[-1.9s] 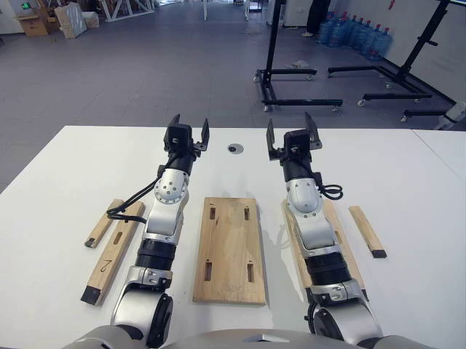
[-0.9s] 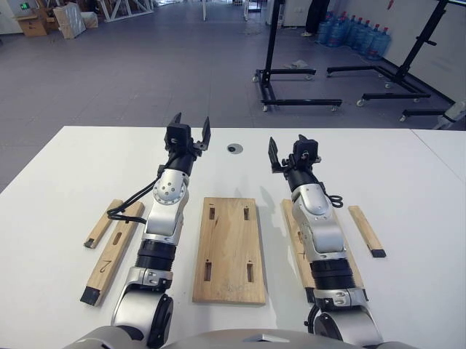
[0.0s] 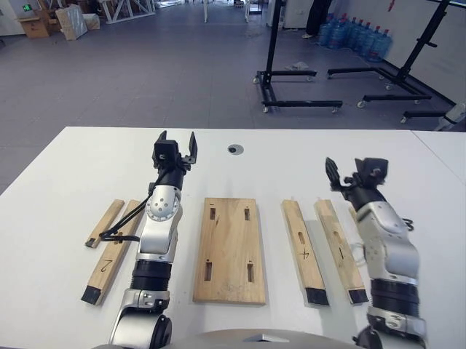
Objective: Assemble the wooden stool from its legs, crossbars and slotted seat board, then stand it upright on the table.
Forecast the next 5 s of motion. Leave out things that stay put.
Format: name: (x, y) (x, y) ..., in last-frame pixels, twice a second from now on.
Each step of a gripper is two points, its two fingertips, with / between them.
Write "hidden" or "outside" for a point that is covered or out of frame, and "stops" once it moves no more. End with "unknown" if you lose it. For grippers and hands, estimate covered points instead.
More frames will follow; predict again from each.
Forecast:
short wooden crossbar: (367, 231) (367, 232) (364, 230) (328, 173) (288, 124) (237, 151) (230, 157) (231, 159) (229, 159) (196, 153) (139, 178)
left gripper: (165, 130)/(193, 131) (156, 138)/(184, 136) (150, 144)/(179, 141) (167, 138)/(193, 136) (188, 132)/(209, 130) (223, 134)/(230, 131) (228, 139)/(235, 136) (228, 142)/(234, 139) (225, 140)/(230, 137) (192, 134)/(197, 132) (138, 159)/(143, 158)
right gripper: (327, 157)/(355, 158) (345, 200)/(367, 200) (352, 224)/(368, 222) (318, 171)/(333, 165) (279, 126)/(293, 116) (229, 155)/(239, 142) (223, 163)/(233, 150) (223, 164)/(232, 152) (224, 165)/(236, 149) (259, 137)/(279, 127) (301, 134)/(325, 131)

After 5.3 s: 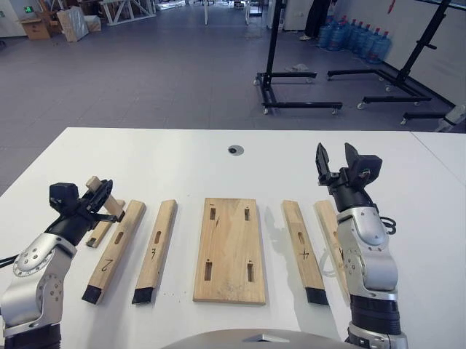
short wooden crossbar: (106, 199) (113, 203) (106, 209) (103, 220) (94, 222) (117, 212) (128, 200) (115, 200) (110, 208) (107, 212) (103, 223)
left gripper: (106, 180)/(112, 180) (115, 183)/(121, 184) (110, 190)/(116, 190) (108, 201)/(114, 201) (98, 201)/(105, 202) (120, 192)/(126, 193) (129, 182)/(135, 182) (116, 181)/(122, 182) (112, 189)/(118, 189) (109, 192)/(116, 193) (106, 202)/(113, 203)
right gripper: (320, 142)/(346, 142) (340, 150)/(368, 153) (346, 156)/(375, 160) (347, 153)/(377, 158) (345, 153)/(374, 157) (337, 148)/(365, 151) (331, 144)/(359, 146) (332, 146)/(360, 147) (332, 149)/(360, 151) (333, 151)/(361, 154) (333, 153)/(361, 156)

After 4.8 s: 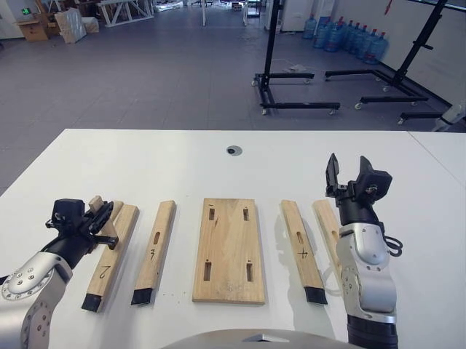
short wooden crossbar: (104, 222) (102, 224) (106, 223) (114, 215) (113, 213) (113, 211) (130, 195) (146, 179) (148, 185) (143, 188) (151, 184)
wooden leg marked 2: (111, 257) (111, 257) (112, 256) (114, 251) (110, 250) (111, 250) (129, 233) (147, 216) (147, 223) (144, 226) (150, 222)
left gripper: (107, 201)/(114, 202) (104, 204)/(111, 204) (107, 204)/(114, 203) (116, 196)/(123, 195) (114, 192)/(123, 190) (113, 188)/(122, 186) (129, 173)/(137, 171) (144, 158)/(152, 156) (146, 165)/(154, 164) (140, 168)/(148, 166) (150, 165)/(158, 163)
right gripper: (333, 153)/(362, 156) (332, 154)/(361, 156) (330, 150)/(358, 152) (325, 144)/(352, 146) (320, 141)/(347, 141) (315, 137)/(342, 137) (308, 132)/(334, 129) (301, 127)/(326, 122) (280, 129)/(305, 121) (216, 167)/(231, 157) (175, 197)/(194, 181)

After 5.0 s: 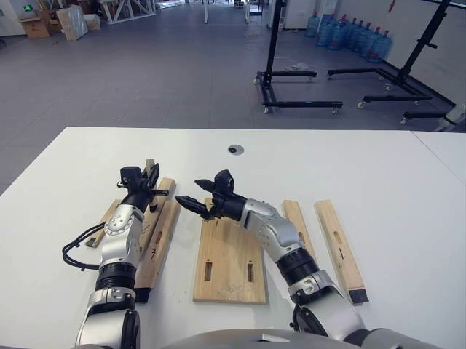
short wooden crossbar: (151, 184) (168, 183) (181, 181) (184, 180) stops
wooden leg marked 2: (150, 222) (166, 219) (180, 215) (184, 210) (187, 205) stops
wooden leg marked 3: (157, 251) (169, 251) (179, 252) stops
left gripper: (150, 165)/(158, 163) (166, 165)/(174, 162) (180, 164)/(188, 162) (182, 163)/(190, 161) (185, 163)/(192, 161) (186, 164)/(194, 163) (186, 159)/(193, 158) (181, 135)/(192, 136) (177, 110)/(190, 113) (187, 125)/(199, 126) (181, 105)/(194, 106)
right gripper: (175, 197)/(194, 181) (175, 203)/(194, 184) (176, 206)/(194, 186) (182, 200)/(200, 185) (186, 196)/(205, 183) (188, 199)/(207, 182) (203, 198)/(221, 178) (226, 172)/(248, 157) (249, 146)/(276, 136) (252, 141)/(280, 131) (253, 137)/(282, 127)

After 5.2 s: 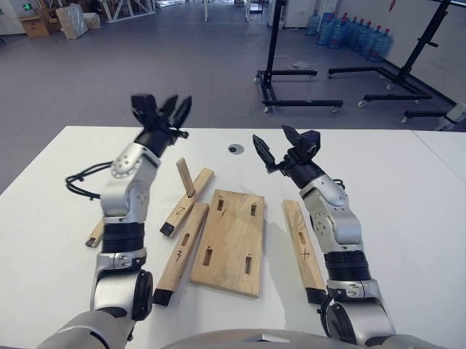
short wooden crossbar: (186, 177) (185, 177) (189, 178) (191, 179) (190, 177) (194, 169) (213, 146) (232, 122) (245, 111) (239, 113) (248, 125)
wooden leg marked 2: (187, 202) (187, 202) (188, 203) (189, 203) (189, 201) (196, 195) (223, 177) (251, 159) (271, 151) (270, 150) (283, 148)
left gripper: (178, 95)/(191, 95) (150, 175)/(162, 178) (157, 207)/(169, 212) (161, 209)/(176, 217) (168, 203)/(183, 213) (177, 203)/(189, 209) (196, 189)/(207, 195) (216, 175)/(226, 181) (229, 169)/(238, 176) (227, 169)/(237, 177) (215, 175)/(225, 184)
right gripper: (253, 135)/(282, 125) (262, 147)/(292, 140) (260, 151)/(290, 143) (256, 150)/(286, 143) (254, 147)/(284, 139) (256, 143)/(282, 135) (270, 130)/(283, 125) (284, 117)/(284, 115) (293, 110)/(286, 108) (283, 112)/(281, 106) (274, 125)/(281, 115)

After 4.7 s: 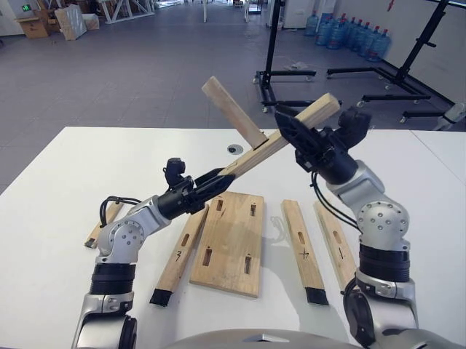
short wooden crossbar: (234, 113) (258, 134) (243, 167) (236, 177) (239, 172) (240, 169) stops
wooden leg marked 2: (267, 148) (293, 148) (278, 176) (273, 182) (274, 177) (273, 173) stops
wooden leg marked 1: (340, 251) (340, 251) (340, 251) (340, 251) (340, 251) (340, 251) (340, 251) (340, 251) (336, 249) (366, 155) (254, 104)
left gripper: (225, 168)/(236, 175) (209, 179)/(218, 189) (188, 167)/(206, 175) (183, 166)/(205, 172) (183, 166)/(205, 170) (179, 173)/(201, 176) (138, 168)/(170, 170) (121, 180)/(159, 178) (130, 172)/(167, 172) (129, 151)/(167, 152) (191, 142)/(206, 159)
right gripper: (275, 113)/(276, 105) (274, 134)/(285, 121) (259, 167)/(266, 151) (255, 179)/(258, 162) (258, 170)/(260, 158) (276, 148)/(286, 132) (315, 163)/(343, 164) (328, 241)/(357, 238) (324, 248)/(346, 246) (354, 160)/(377, 163) (255, 137)/(275, 122)

